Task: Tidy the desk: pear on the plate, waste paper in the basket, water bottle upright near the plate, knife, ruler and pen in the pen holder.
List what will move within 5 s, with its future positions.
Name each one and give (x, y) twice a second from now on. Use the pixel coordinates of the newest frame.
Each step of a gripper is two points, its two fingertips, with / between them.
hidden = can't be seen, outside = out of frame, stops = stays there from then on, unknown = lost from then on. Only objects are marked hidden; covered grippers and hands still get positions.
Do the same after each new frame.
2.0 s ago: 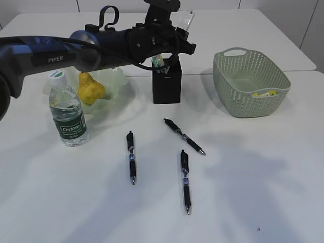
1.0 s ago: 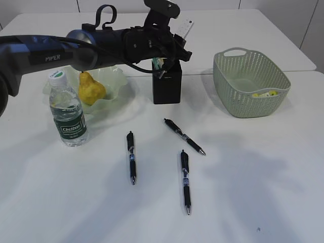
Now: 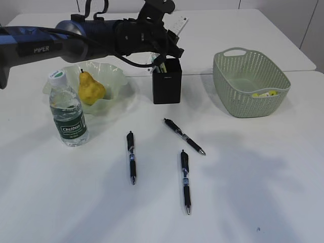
clear plastic ruler: (167, 45) (159, 41) (150, 37) (143, 34) (141, 30) (143, 27) (146, 27) (149, 26) (151, 24) (153, 23) (153, 24)
robot's left gripper: (168, 33)/(177, 38) (154, 28)/(163, 32) (144, 23)/(153, 27) (143, 25)/(152, 28) (140, 19)/(150, 21) (141, 18)/(150, 16) (143, 17)/(152, 14) (148, 14)/(157, 10) (149, 13)/(157, 10) (150, 12)/(158, 10) (150, 16)/(159, 14)
robot's right gripper: outside outside outside outside outside outside outside (323, 65)/outside outside stops

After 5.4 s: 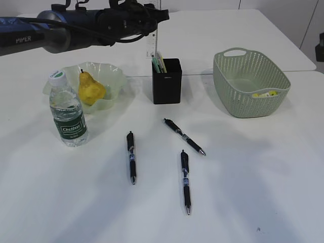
clear plastic ruler: (154, 25) (147, 30) (134, 38) (140, 32) (146, 25) (156, 24) (161, 26) (165, 30) (168, 33) (171, 36) (173, 36)
robot's left gripper: (151, 16)/(160, 14) (139, 18)/(148, 18) (133, 28)/(141, 29) (137, 22)/(146, 23) (143, 16)/(151, 14) (153, 14)/(161, 13) (159, 14)/(166, 13) (165, 21)/(173, 23) (169, 24)/(175, 27) (168, 26)/(175, 30) (175, 27)/(181, 30)
robot's right gripper: (322, 54)/outside (319, 55)/outside (315, 53)/outside (316, 50)/outside (316, 49)/outside (308, 58)/outside (304, 54)/(322, 51) (302, 55)/(320, 51) (302, 55)/(320, 51) (302, 54)/(319, 50) (301, 51)/(318, 47)

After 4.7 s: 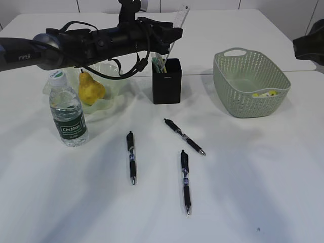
clear plastic ruler: (172, 37) (173, 36) (172, 35) (171, 36) (169, 40) (169, 41) (169, 41) (169, 41) (168, 42) (169, 49) (172, 64)
robot's left gripper: (173, 27)/(180, 31) (175, 26)/(181, 30) (173, 30)/(179, 32) (171, 27)/(178, 30) (170, 31)/(177, 33) (170, 32)/(177, 34) (170, 32)/(177, 34) (170, 32)/(177, 34) (168, 33)/(175, 35) stops
robot's right gripper: (301, 52)/(318, 48) (301, 51)/(318, 47) (300, 51)/(318, 47) (300, 50)/(317, 46) (300, 49)/(317, 46) (299, 48)/(316, 44) (298, 46)/(316, 42) stops

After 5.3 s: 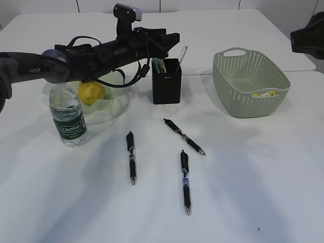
robot's left gripper: (167, 33)/(178, 36) (162, 30)/(172, 33) (160, 24)/(170, 27) (164, 17)/(174, 20) (174, 9)/(185, 12) (172, 3)/(183, 7) outside (92, 6)/(102, 10) outside/(99, 1) outside outside
robot's right gripper: (297, 45)/(315, 41) (297, 44)/(314, 41) (296, 45)/(314, 41) (296, 45)/(313, 42) (296, 45)/(313, 42) (296, 45)/(313, 42) (297, 46)/(314, 42) (303, 48)/(321, 44) (308, 47)/outside (318, 41)/outside (323, 37)/outside

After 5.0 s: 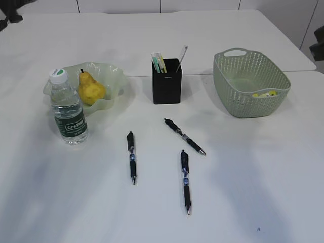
robot's left gripper: outside outside/(1, 16) outside outside outside outside outside outside/(9, 71) outside/(4, 48) outside outside
robot's right gripper: (323, 37)/outside (323, 35)/outside (323, 35)/outside (321, 33)/outside outside outside outside outside (271, 65)/(294, 65) (220, 86)/(241, 84) (197, 88)/(216, 87)

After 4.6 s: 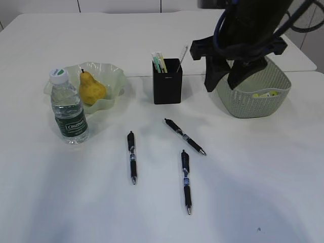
robot's right gripper: (211, 87)/(231, 85) (195, 93)/(213, 91) (182, 116)/(198, 111) (172, 112)/(185, 106) (177, 118)/(189, 111) (174, 120)/(186, 113) (177, 119)/(189, 111) (177, 127)/(188, 119) (174, 129)/(186, 121) stops

